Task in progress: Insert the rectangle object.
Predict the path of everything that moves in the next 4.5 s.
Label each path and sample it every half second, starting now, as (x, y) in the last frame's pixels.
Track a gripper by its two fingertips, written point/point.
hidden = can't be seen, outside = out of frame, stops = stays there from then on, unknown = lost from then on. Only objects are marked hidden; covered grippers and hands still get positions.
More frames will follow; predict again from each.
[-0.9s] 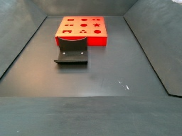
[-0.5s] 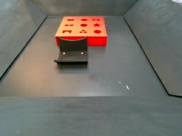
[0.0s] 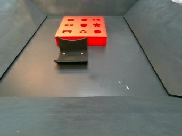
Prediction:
purple rectangular peg: (86, 0) (82, 4) (75, 5) (71, 6) (68, 7) (68, 8) (69, 10) (70, 10) (70, 14) (70, 18)
robot gripper: outside outside outside outside (64, 1)/(72, 1) (63, 3)/(72, 4) (64, 5)/(73, 6) (65, 6)/(73, 7) (65, 10)/(73, 11) (65, 15)/(73, 15)

